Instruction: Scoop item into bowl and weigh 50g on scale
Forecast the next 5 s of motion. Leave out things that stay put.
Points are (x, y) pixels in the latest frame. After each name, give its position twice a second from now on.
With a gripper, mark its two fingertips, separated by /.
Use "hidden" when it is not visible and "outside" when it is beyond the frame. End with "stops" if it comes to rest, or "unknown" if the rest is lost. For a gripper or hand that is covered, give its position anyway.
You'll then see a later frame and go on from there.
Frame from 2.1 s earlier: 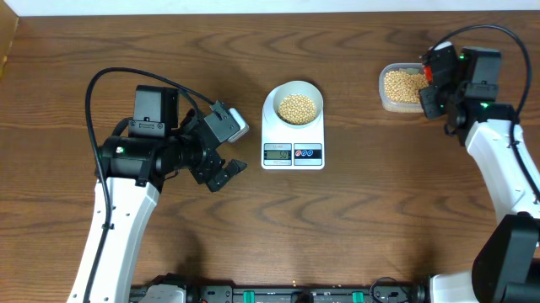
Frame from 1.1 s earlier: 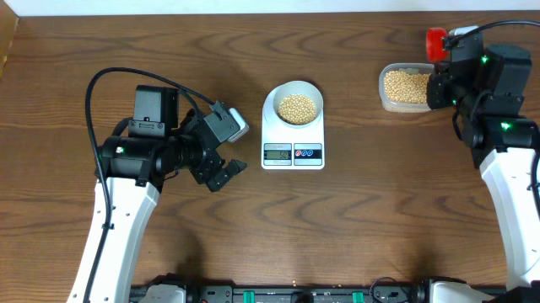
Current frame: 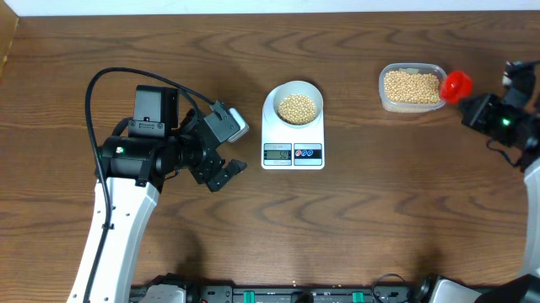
red measuring scoop: (463, 93) (473, 114) (483, 134) (481, 146) (470, 152) (460, 157) (445, 174) (446, 173) (448, 176) (451, 181) (452, 183)
robot's right gripper: (462, 104)/(462, 104) (486, 142)/(486, 142) (489, 149)/(489, 149) (488, 151)/(488, 151) (489, 147)/(489, 147) (460, 165)/(460, 165) (445, 178)/(445, 178) (448, 179)/(448, 180) (448, 179)/(454, 188) (446, 174)/(467, 201) (452, 167)/(474, 194)

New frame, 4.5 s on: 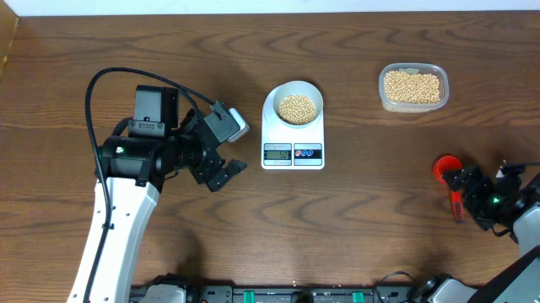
robot's right gripper: (446, 174)/(467, 201) (452, 167)/(474, 194) (437, 159)/(460, 182) (427, 150)/(451, 170) (440, 122)/(467, 132) (447, 121)/(483, 122) (447, 120)/(479, 124) (439, 118)/(465, 125) (421, 122)/(449, 125) (395, 132)/(432, 124) (388, 146)/(432, 134)

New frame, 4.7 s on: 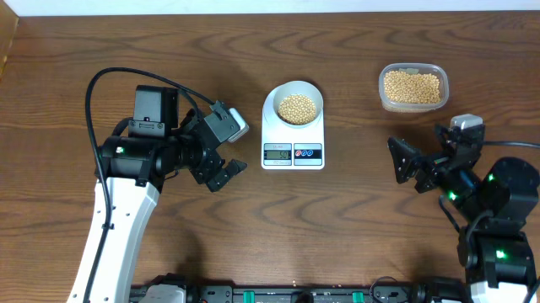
robot's right gripper: (391, 139)/(433, 128) (383, 151)/(426, 137) (381, 161)/(424, 146) (377, 175)/(419, 159) (379, 177)/(423, 160) (383, 175)/(429, 162) (384, 176)/(429, 163) (384, 177)/(430, 163) (384, 177)/(430, 163) (387, 175)/(434, 164) (397, 172)/(445, 164)

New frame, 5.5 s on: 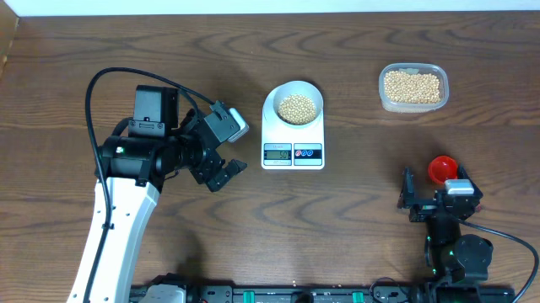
robot's left gripper: (222, 125)/(245, 161) (222, 125)/(245, 161) (222, 125)/(245, 161) (222, 130)/(244, 166) (214, 131)/(242, 170) (198, 144)/(237, 175) (181, 164)/(225, 182) (175, 173)/(218, 184) (175, 170)/(217, 180) (166, 171)/(209, 176) (159, 172)/(201, 173)

